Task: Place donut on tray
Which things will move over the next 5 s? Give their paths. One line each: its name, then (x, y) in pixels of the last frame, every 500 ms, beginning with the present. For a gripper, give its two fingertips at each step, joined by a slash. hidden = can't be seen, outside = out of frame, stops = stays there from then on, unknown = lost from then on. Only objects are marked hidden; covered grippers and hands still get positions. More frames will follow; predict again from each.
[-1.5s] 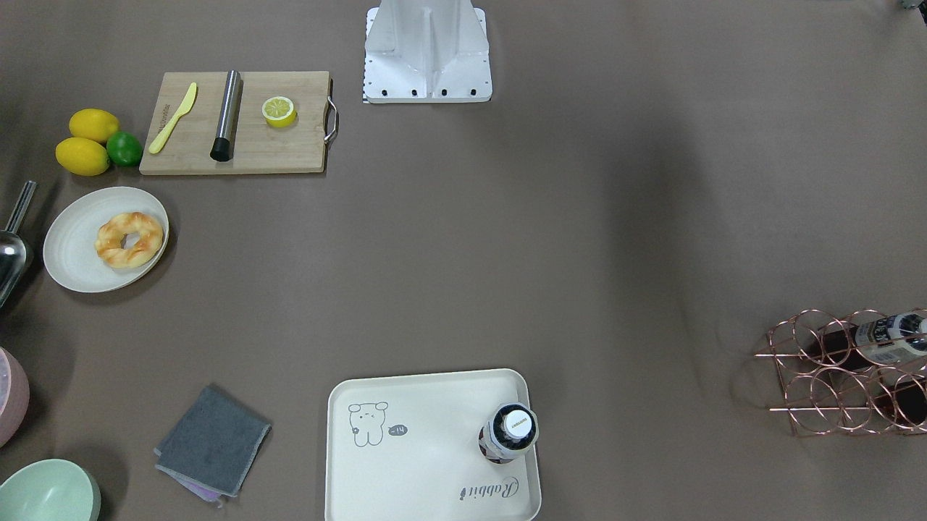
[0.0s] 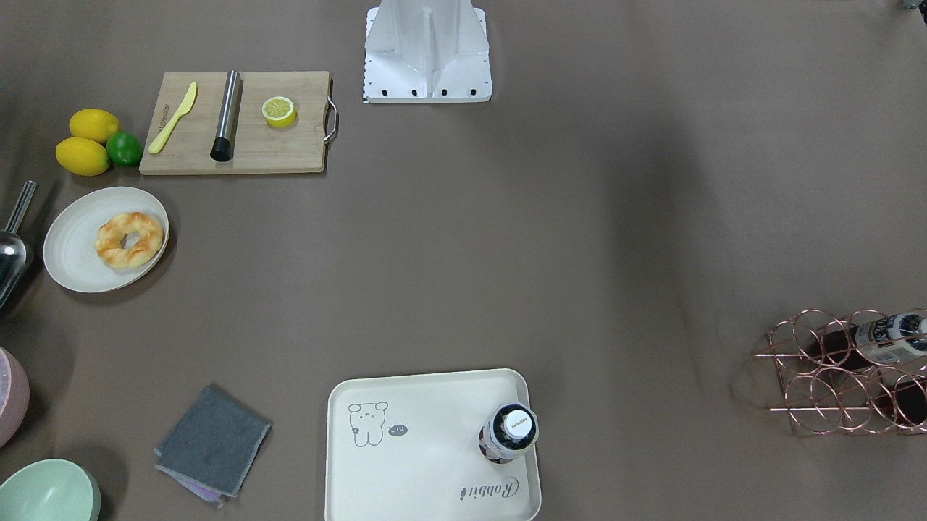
black robot gripper: outside outside outside outside outside (65, 226)/(55, 227) (73, 226)/(63, 227) (78, 226)/(68, 228) (82, 227)/(72, 229) stops

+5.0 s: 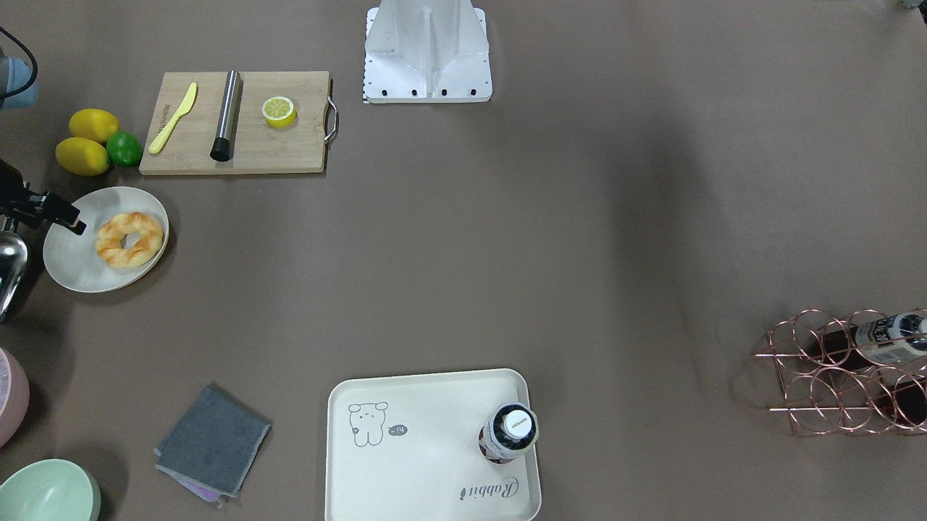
white plate: (106, 239) (113, 238) (119, 237) (135, 239) (153, 244) (222, 300) (271, 332) (311, 353) (345, 392) (371, 432) (387, 440)
golden donut: (129, 240) (136, 239) (143, 238) (159, 239) (179, 243) (248, 299) (297, 331) (337, 352) (370, 390) (395, 430) (410, 442)
black robot gripper: (83, 230)/(75, 230) (78, 229)/(73, 229) (74, 227)/(70, 227) (86, 230)/(81, 230) (101, 235)/(96, 235) (167, 289)/(163, 288) (215, 318)/(211, 317) (254, 337)/(250, 335) (288, 371)/(286, 369) (317, 407)/(315, 404) (336, 418)/(333, 417)

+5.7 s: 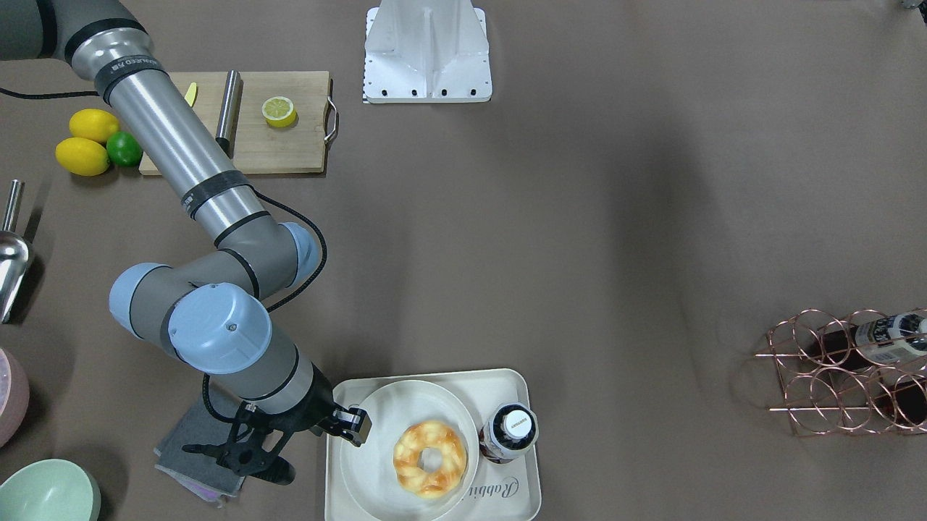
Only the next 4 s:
black robot gripper: (364, 433)/(358, 434) (311, 408)/(306, 410) (231, 363)/(227, 364) (115, 288)/(109, 289) outside outside outside outside outside

